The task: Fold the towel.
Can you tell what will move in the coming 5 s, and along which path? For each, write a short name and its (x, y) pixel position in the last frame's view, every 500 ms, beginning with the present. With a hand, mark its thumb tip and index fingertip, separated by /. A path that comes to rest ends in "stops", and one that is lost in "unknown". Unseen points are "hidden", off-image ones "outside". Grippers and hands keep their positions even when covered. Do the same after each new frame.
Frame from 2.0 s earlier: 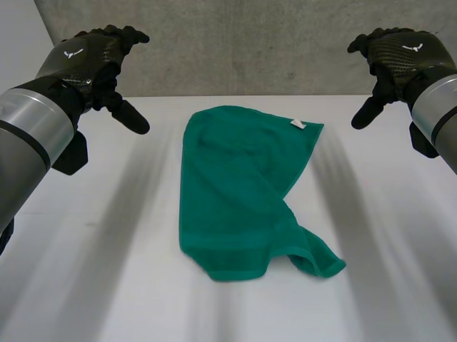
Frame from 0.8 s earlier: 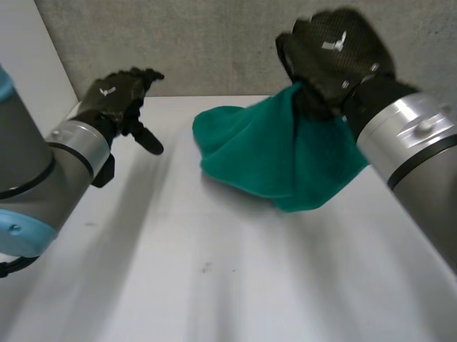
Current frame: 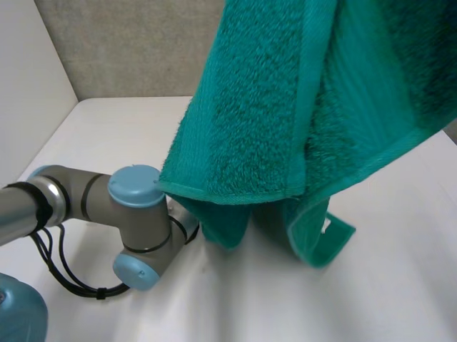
green towel: (311, 118) (351, 171) (355, 154) (359, 157) (359, 161) (350, 169) (298, 192) (253, 207) (239, 188) (239, 167) (239, 146)
left robot hand: (223, 227)/(239, 178) (166, 155)/(171, 96) (212, 259)/(233, 202) (243, 253)/(258, 218) (233, 250)/(247, 218) (203, 196)/(209, 175) (175, 176)/(178, 157) (150, 158)/(152, 140) (143, 146)/(144, 130) (131, 152)/(133, 136) (120, 158)/(123, 142)
right robot hand: outside outside outside outside outside outside outside (314, 225)/(296, 171) (328, 187)/(324, 162) (345, 176)/(338, 153) (361, 165)/(353, 144)

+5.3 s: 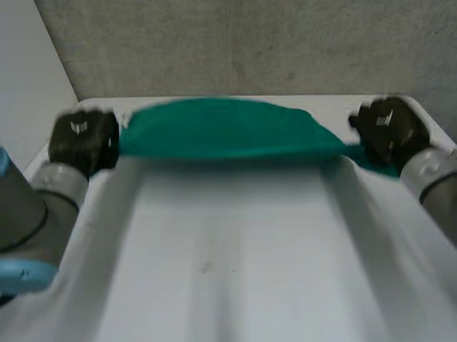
green towel: (239, 133) (241, 156) (242, 178) (242, 189) (241, 192) (245, 212) (224, 72) (232, 135) (246, 208) (251, 203) (251, 197)
left robot hand: (113, 161)/(116, 146) (119, 189)/(123, 168) (126, 217)/(130, 189) (116, 232)/(120, 204) (96, 237)/(99, 215) (95, 239)/(106, 214) (57, 59)/(65, 46) (79, 158)/(89, 138) (107, 239)/(118, 213) (121, 190)/(131, 160) (139, 172)/(149, 123)
right robot hand: (371, 158)/(361, 139) (376, 190)/(366, 170) (380, 221)/(370, 201) (396, 232)/(385, 213) (420, 230)/(406, 212) (422, 231)/(405, 213) outside outside (412, 229)/(389, 209) (391, 178)/(379, 152) (373, 151)/(363, 97)

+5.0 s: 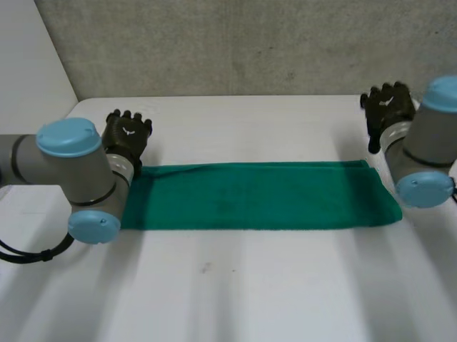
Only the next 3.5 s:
green towel: (251, 197) (251, 197) (283, 199) (282, 202) (271, 205) (259, 208) (242, 210) (223, 212)
left robot hand: (139, 172)/(149, 123) (121, 204)/(136, 145) (118, 215)/(134, 153) (140, 217)/(155, 155) (167, 220)/(183, 157) (194, 223)/(210, 159) (181, 218)/(194, 151) (158, 210)/(167, 140)
right robot hand: (373, 151)/(363, 97) (387, 207)/(373, 163) (441, 204)/(434, 182) (423, 208)/(415, 189) (383, 220)/(373, 199) (344, 231)/(332, 208) (291, 229)/(276, 188) (235, 223)/(216, 160)

